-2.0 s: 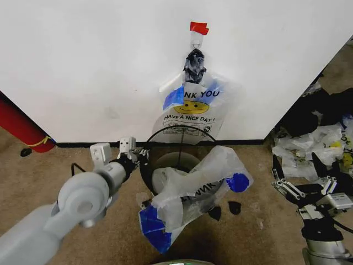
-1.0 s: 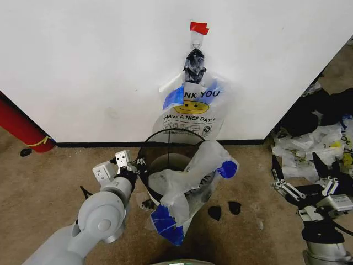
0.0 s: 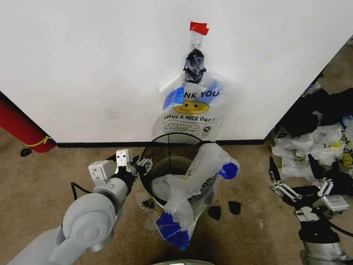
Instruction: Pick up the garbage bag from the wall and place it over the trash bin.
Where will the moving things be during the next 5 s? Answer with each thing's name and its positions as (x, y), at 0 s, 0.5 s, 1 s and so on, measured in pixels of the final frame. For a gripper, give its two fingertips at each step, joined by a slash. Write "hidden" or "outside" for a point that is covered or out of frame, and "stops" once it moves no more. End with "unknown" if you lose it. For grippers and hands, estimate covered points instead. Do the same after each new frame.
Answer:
translucent plastic bag with blue handles: (193, 190) (193, 190) (193, 190) (193, 190) (193, 191) (196, 186) (198, 180) (202, 177) stops
robot's left gripper: (140, 156)/(154, 154) (153, 149)/(175, 154) (145, 141)/(162, 149) (153, 138)/(164, 142) (157, 143)/(159, 144) (149, 142)/(149, 142) (150, 151)/(150, 151) (147, 164)/(149, 164) (151, 142)/(165, 144) (189, 145)/(214, 162) (194, 131)/(217, 147)
robot's right gripper: (309, 156)/(275, 159) (309, 156)/(276, 159) (311, 157)/(278, 160) (313, 158)/(279, 161) (314, 158)/(280, 161) (310, 158)/(277, 161) (308, 160)/(276, 163) (306, 160)/(274, 163) (307, 160)/(275, 163) (325, 159)/(291, 156) (326, 169)/(294, 163)

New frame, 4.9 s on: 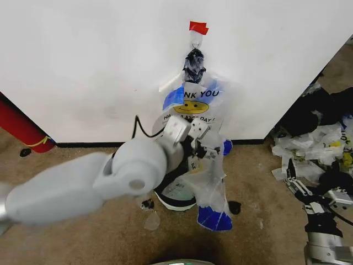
translucent plastic bag with blue handles: (204, 178) (204, 178) (204, 178) (204, 178) (203, 178) (201, 176) (202, 177) (203, 177) (205, 179) (210, 173) (203, 169)
black mesh trash bin: (182, 170) (182, 170) (182, 170) (182, 170) (182, 170) (182, 169) (182, 169) (183, 170) (186, 175) (190, 172) (194, 170)
robot's left gripper: (196, 131)/(219, 147) (211, 144)/(235, 163) (209, 147)/(224, 161) (210, 151)/(214, 154) (211, 147)/(211, 147) (208, 144)/(208, 144) (210, 147)/(211, 147) (211, 148)/(211, 148) (214, 149)/(214, 149) (203, 142)/(203, 142) (151, 132)/(151, 132)
robot's right gripper: (328, 167)/(295, 161) (324, 172)/(292, 166) (326, 170)/(293, 165) (314, 170)/(283, 165) (256, 166)/(233, 165) (233, 166)/(211, 166) (222, 168)/(204, 166) (215, 172)/(209, 171) (215, 174)/(215, 174) (222, 169)/(222, 169) (228, 167)/(228, 167)

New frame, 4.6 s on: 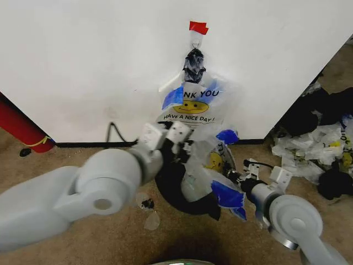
translucent plastic bag with blue handles: (208, 171) (202, 168) (195, 166) (192, 162) (196, 159) (200, 157) (203, 156) (204, 156) (204, 155) (204, 152) (204, 150)
black mesh trash bin: (192, 168) (195, 171) (197, 173) (199, 173) (203, 169) (206, 165) (209, 165) (210, 165) (210, 165) (210, 162) (211, 161)
robot's left gripper: (198, 141)/(198, 141) (144, 128)/(144, 128) (135, 141)/(135, 141) (137, 145)/(140, 146) (129, 137)/(147, 144) (146, 137)/(171, 149) (184, 163)/(204, 186) (192, 162)/(206, 194) (198, 163)/(210, 196) (199, 160)/(207, 188) (198, 166)/(201, 177)
robot's right gripper: (224, 167)/(224, 167) (228, 167)/(228, 167) (232, 167)/(231, 167) (232, 168)/(232, 168) (237, 167)/(237, 167) (240, 168)/(240, 168) (242, 168)/(242, 168) (243, 168)/(243, 168) (244, 168)/(244, 167) (244, 164)/(244, 164) (244, 164)/(244, 164)

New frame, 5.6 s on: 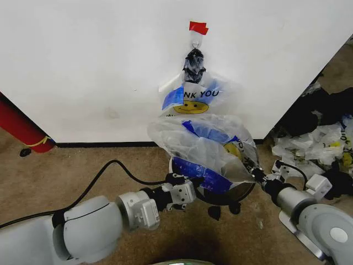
black mesh trash bin: (212, 161) (212, 161) (212, 160) (212, 159) (213, 159) (212, 159) (212, 159) (212, 159) (212, 155) (212, 151) (211, 152)
robot's left gripper: (203, 178)/(203, 178) (195, 164)/(199, 178) (193, 156)/(198, 186) (201, 156)/(205, 186) (205, 156)/(205, 185) (198, 154)/(198, 182) (202, 162)/(205, 182) (204, 167)/(204, 169) (212, 177)/(212, 177) (206, 198)/(206, 198) (196, 193)/(196, 193)
robot's right gripper: (246, 163)/(246, 163) (246, 163)/(246, 163) (247, 162)/(247, 162) (246, 162)/(246, 162) (247, 162)/(247, 162) (246, 162)/(246, 162) (246, 163)/(246, 163) (246, 163)/(245, 163) (247, 158)/(247, 157) (246, 156)/(246, 156) (245, 159)/(245, 159)

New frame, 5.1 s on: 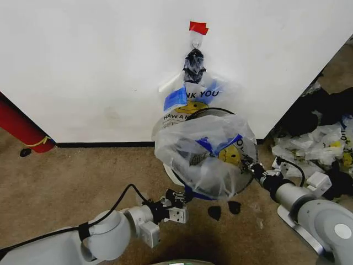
translucent plastic bag with blue handles: (206, 155) (206, 156) (205, 160) (208, 163) (204, 166) (200, 169) (198, 170) (199, 169) (199, 169) (199, 171) (199, 172)
black mesh trash bin: (210, 153) (209, 154) (208, 157) (212, 162) (208, 164) (204, 167) stops
robot's left gripper: (195, 192)/(195, 192) (184, 188)/(184, 189) (166, 192)/(168, 207) (159, 167)/(165, 194) (154, 142)/(169, 170) (187, 153)/(195, 184) (200, 153)/(203, 183) (194, 148)/(195, 172) (194, 150)/(195, 162) (195, 152)/(195, 161) (195, 157)/(195, 157)
robot's right gripper: (244, 160)/(244, 160) (242, 165)/(242, 165) (242, 164)/(242, 164) (245, 166)/(245, 166) (242, 167)/(242, 167) (236, 169)/(236, 169) (234, 173)/(234, 172) stops

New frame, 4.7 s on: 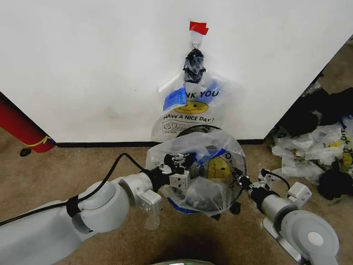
translucent plastic bag with blue handles: (199, 171) (199, 173) (201, 180) (193, 183) (186, 188) (186, 188) (191, 185) stops
black mesh trash bin: (202, 168) (202, 169) (199, 180) (195, 187) (190, 187) (189, 187) (194, 186) stops
robot's left gripper: (195, 154)/(195, 158) (198, 160)/(198, 160) (198, 128)/(198, 128) (167, 120)/(167, 120) (148, 130)/(148, 130) (145, 129)/(146, 130) (147, 126)/(157, 140) (175, 123)/(192, 154) (182, 129)/(194, 155) (182, 140)/(186, 147) (185, 144)/(186, 144)
robot's right gripper: (234, 172)/(234, 172) (234, 173)/(234, 173) (233, 176)/(233, 176) (231, 175)/(231, 175) (223, 172)/(223, 172) (223, 174)/(223, 174) (226, 176)/(226, 176) (230, 173)/(230, 173) stops

